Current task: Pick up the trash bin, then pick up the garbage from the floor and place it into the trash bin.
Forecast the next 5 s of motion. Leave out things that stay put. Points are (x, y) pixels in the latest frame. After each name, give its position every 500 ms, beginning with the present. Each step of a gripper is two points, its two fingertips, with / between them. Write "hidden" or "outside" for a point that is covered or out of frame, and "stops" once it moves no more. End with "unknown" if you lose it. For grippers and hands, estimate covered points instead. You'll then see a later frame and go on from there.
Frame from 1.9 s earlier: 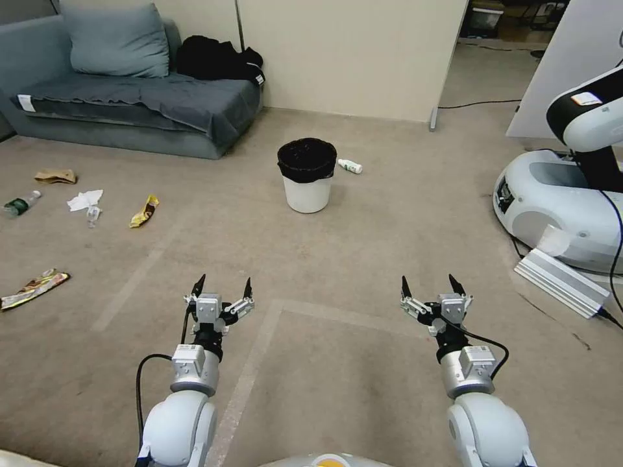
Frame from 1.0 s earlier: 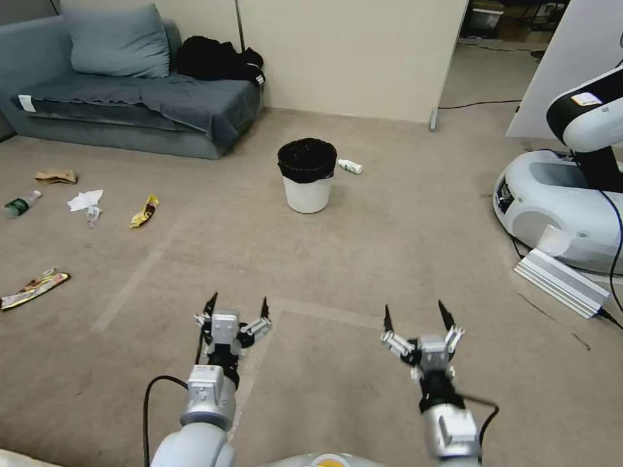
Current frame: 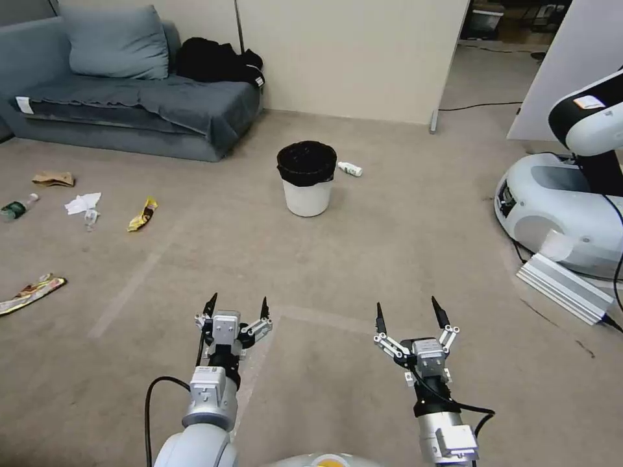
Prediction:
white trash bin with black liner: (307, 178) (305, 211) (303, 245) (302, 295) (300, 357) (301, 351) stops
small white bottle with green label: (350, 169) (354, 194) (359, 220) (364, 254) (371, 295) stops
yellow snack wrapper: (142, 215) (116, 255) (90, 294) (56, 350) (16, 416) (19, 412) stops
left gripper: (217, 293)/(266, 297) (214, 296)/(263, 300) (211, 299)/(261, 302) (209, 300)/(260, 303) (209, 300)/(260, 303) (209, 299)/(260, 302) (198, 279)/(249, 282) (181, 272)/(235, 270) (189, 302)/(251, 302) (199, 322)/(263, 326) (207, 330)/(267, 336)

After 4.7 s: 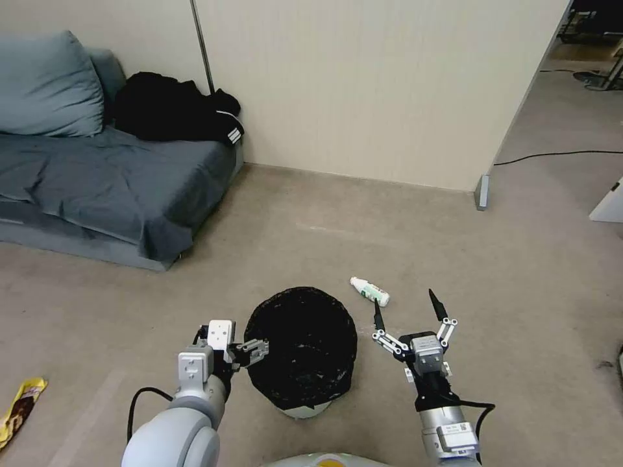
white trash bin with black liner: (301, 351) (300, 351) (300, 351) (300, 351) (301, 352) (301, 351) (296, 340) (290, 340) (286, 339) stops
small white bottle with green label: (371, 292) (371, 292) (371, 292) (371, 292) (371, 292) (371, 292) (371, 292) (371, 292) (373, 312) (380, 351) (380, 348)
yellow snack wrapper: (19, 412) (19, 412) (19, 412) (19, 412) (19, 412) (19, 412) (19, 412) (19, 412) (6, 437) hidden hidden
left gripper: (203, 328)/(267, 334) (210, 331)/(268, 338) (216, 335)/(269, 342) (224, 338)/(263, 345) (241, 346)/(250, 347) (241, 344)/(249, 345) (234, 330)/(241, 331) (228, 330)/(236, 331) (224, 330)/(232, 331) stops

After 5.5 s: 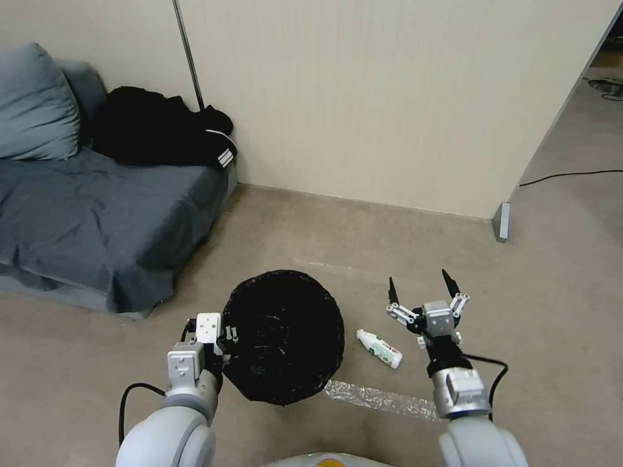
small white bottle with green label: (380, 348) (380, 348) (380, 348) (380, 348) (380, 348) (379, 348) (379, 348) (383, 341) (403, 303) (386, 294) (342, 304)
right gripper: (390, 276)/(443, 269) (381, 303)/(423, 285) (372, 333)/(403, 306) (366, 352)/(392, 323) (365, 361)/(389, 333) (368, 357)/(389, 334) (371, 355)/(385, 343) (376, 345)/(389, 336) (395, 306)/(409, 300) (378, 302)/(393, 295) (337, 320)/(354, 309)

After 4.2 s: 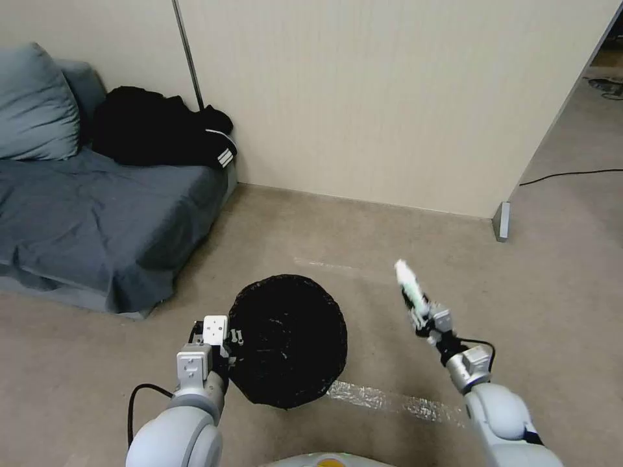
small white bottle with green label: (412, 288) (368, 298) (325, 308) (291, 319) (293, 332) (295, 345) (296, 356) (296, 352) (297, 348) stops
yellow snack wrapper: hidden hidden hidden hidden hidden hidden hidden hidden hidden (2, 457) (50, 411)
right gripper: (402, 291)/(417, 286) (361, 309)/(378, 301) (321, 327)/(339, 315) (288, 340)/(308, 324) (286, 335)/(313, 308) (285, 329)/(317, 292) (287, 314)/(326, 270) (346, 268)/(397, 247) (380, 268)/(436, 257) stops

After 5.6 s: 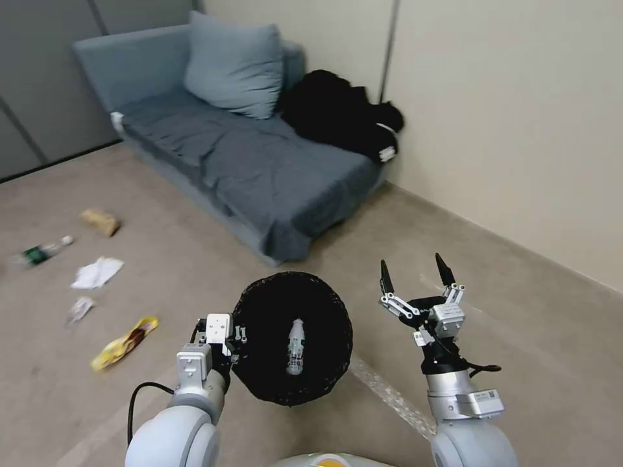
small white bottle with green label: (296, 347) (296, 348) (296, 347) (297, 346) (297, 346) (295, 342) (293, 339) (293, 338) (291, 338) stops
yellow snack wrapper: (126, 343) (185, 309) (247, 285) (302, 274) (354, 276) (365, 277) (366, 278) (371, 306) (377, 351) stops
right gripper: (383, 260)/(436, 253) (379, 259)/(434, 253) (377, 261)/(432, 255) (375, 262)/(429, 255) (376, 262)/(428, 254) (375, 263)/(428, 255) (375, 265)/(427, 256) (375, 266)/(427, 257) (373, 266)/(425, 255) (376, 271)/(424, 255) (369, 307)/(401, 280)

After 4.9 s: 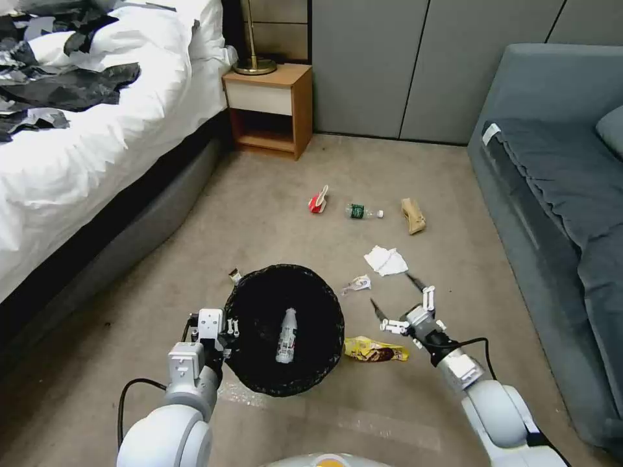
yellow snack wrapper: (377, 351) (377, 351) (377, 351) (375, 351) (374, 351) (376, 353) (378, 355) (385, 305) (379, 259) (315, 287) (275, 337)
left gripper: (223, 323)/(231, 324) (222, 326)/(230, 327) (222, 328)/(230, 329) (222, 328)/(230, 329) (223, 329)/(231, 330) (224, 329)/(232, 330) (226, 329)/(233, 330) (227, 328)/(235, 329) (229, 328)/(237, 329) (231, 329)/(239, 330) (234, 329)/(242, 330)
right gripper: (371, 298)/(405, 271) (362, 346)/(383, 313) (362, 370)/(376, 334) (368, 362)/(383, 331) (365, 359)/(379, 337) (369, 356)/(378, 342) (372, 352)/(377, 347) (382, 304)/(385, 301) (378, 259)/(382, 257) (315, 285)/(319, 282) (276, 330)/(281, 325)

